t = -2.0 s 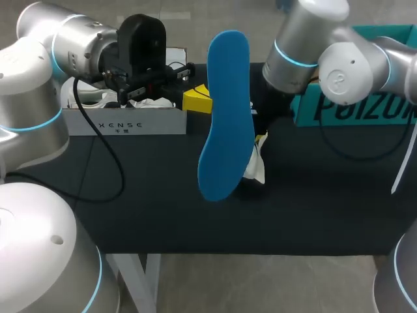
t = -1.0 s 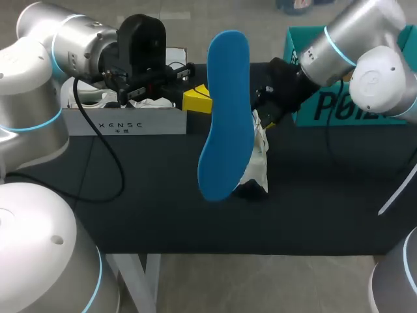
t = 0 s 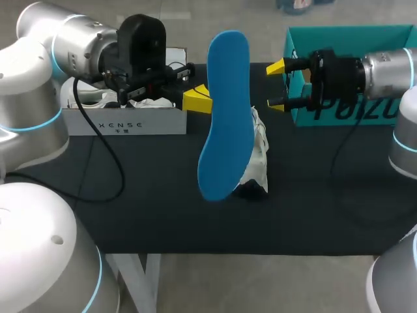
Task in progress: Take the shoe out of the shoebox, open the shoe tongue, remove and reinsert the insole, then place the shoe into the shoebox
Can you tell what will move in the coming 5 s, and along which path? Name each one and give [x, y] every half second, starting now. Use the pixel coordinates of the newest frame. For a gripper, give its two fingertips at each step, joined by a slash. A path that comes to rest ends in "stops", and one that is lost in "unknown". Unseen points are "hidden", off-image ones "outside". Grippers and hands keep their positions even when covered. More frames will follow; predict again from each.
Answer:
blue and black insole: [227, 117] [226, 104] [226, 95] [226, 90] [223, 83] [221, 76] [228, 69] [234, 79] [242, 80] [245, 83] [247, 89]
robot's left gripper: [211, 105]/[211, 105] [208, 105]/[208, 105] [209, 90]/[209, 90] [207, 83]/[207, 83] [206, 72]/[206, 72] [202, 75]/[202, 75] [213, 61]/[213, 61] [216, 78]/[216, 78] [228, 80]/[228, 80] [230, 84]/[230, 84] [228, 89]/[218, 95]
robot's right gripper: [267, 72]/[268, 101] [282, 55]/[283, 84] [280, 58]/[282, 88] [279, 50]/[280, 83] [276, 52]/[277, 86] [273, 46]/[274, 82] [265, 43]/[265, 81] [258, 36]/[258, 73] [251, 50]/[251, 68] [249, 55]/[249, 66] [251, 67]/[251, 69]

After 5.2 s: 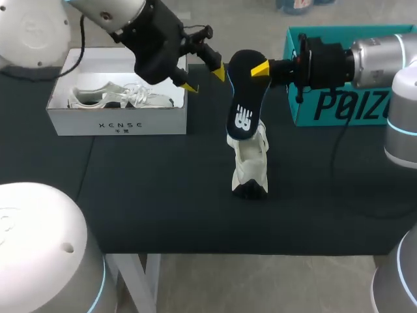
blue and black insole: [248, 94] [248, 101] [241, 107] [240, 106] [240, 104] [243, 97] [251, 87] [254, 84] [253, 78] [251, 74] [250, 77]
robot's left gripper: [221, 78]/[199, 88] [235, 41]/[195, 55] [253, 36]/[208, 43] [256, 36]/[211, 37] [257, 33]/[212, 35] [264, 24]/[220, 32] [245, 4]/[207, 28] outside/[211, 34] [230, 13]/[214, 51] [240, 33]/[231, 64] [239, 56]/[239, 60]
robot's right gripper: [251, 74]/[251, 76] [251, 80]/[251, 82] [243, 87]/[243, 89] [242, 85]/[242, 86] [241, 83]/[241, 85] [243, 76]/[243, 78] [254, 64]/[254, 66] [258, 62]/[258, 64] [260, 56]/[260, 58] [251, 53]/[251, 55] [249, 55]/[249, 57]

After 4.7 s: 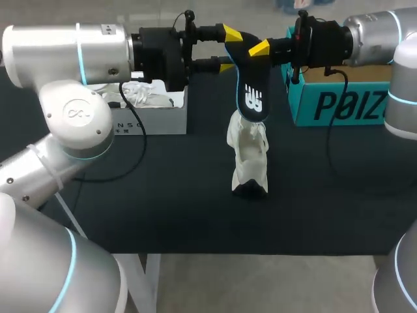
blue and black insole: [251, 75] [249, 78] [251, 81] [251, 80] [251, 82] [245, 85] [241, 84] [237, 83] [236, 84] [236, 86] [239, 95]
robot's left gripper: [240, 40]/[236, 60] [238, 60]/[237, 62] [238, 52]/[234, 70] [242, 55]/[239, 68] [241, 62]/[241, 64] [236, 64]/[235, 66] [232, 65]/[231, 67] [226, 67]/[226, 69] [225, 65]/[225, 67] [225, 65]/[224, 67] [231, 84]/[231, 86]
robot's right gripper: [249, 54]/[249, 56] [249, 57]/[249, 59] [250, 58]/[250, 60] [249, 57]/[249, 59] [249, 56]/[249, 59] [267, 63]/[275, 87] [289, 74]/[309, 97] [331, 74]/[351, 93] [333, 76]/[354, 95] [333, 91]/[352, 104] [331, 86]/[350, 99]

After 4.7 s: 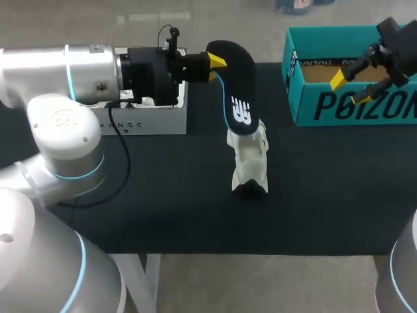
blue and black insole: [236, 86] [241, 101] [245, 116] [246, 123] [252, 134] [263, 154] [263, 163] [265, 167] [261, 168] [257, 163] [255, 158]
robot's left gripper: [226, 67]/[225, 69] [231, 85]/[230, 87] [232, 95]/[232, 97] [239, 106]/[238, 108] [245, 123]/[244, 125] [257, 141]/[257, 143] [254, 154]/[253, 156] [257, 156]/[256, 157] [252, 155]/[252, 157] [248, 157]/[247, 158] [246, 153]/[245, 154]

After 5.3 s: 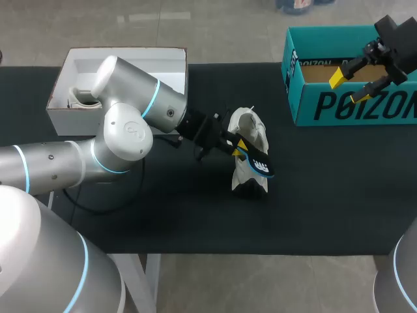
blue and black insole: [254, 155] [255, 158] [254, 156] [252, 152] [250, 148] stops
robot's left gripper: [245, 151]/[244, 153] [251, 148]/[243, 161] [246, 158]/[245, 159] [245, 151]/[244, 152] [244, 148]/[243, 149] [250, 145]/[246, 153] [248, 154]/[247, 156] [245, 149]/[244, 150] [254, 144]/[247, 157] [247, 155]/[246, 156] [248, 152]/[247, 153]

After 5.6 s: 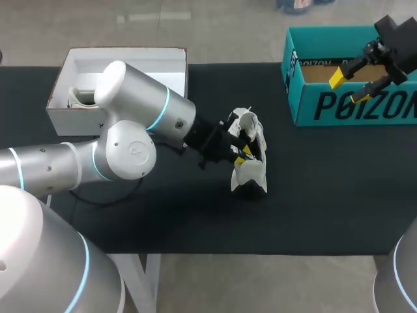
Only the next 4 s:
robot's left gripper: [249, 155]/[246, 160] [250, 155]/[249, 156] [255, 144]/[245, 159] [249, 150]/[246, 154] [249, 159]/[248, 160] [256, 152]/[248, 163] [246, 148]/[242, 153] [247, 158]/[247, 158] [243, 154]/[243, 154]

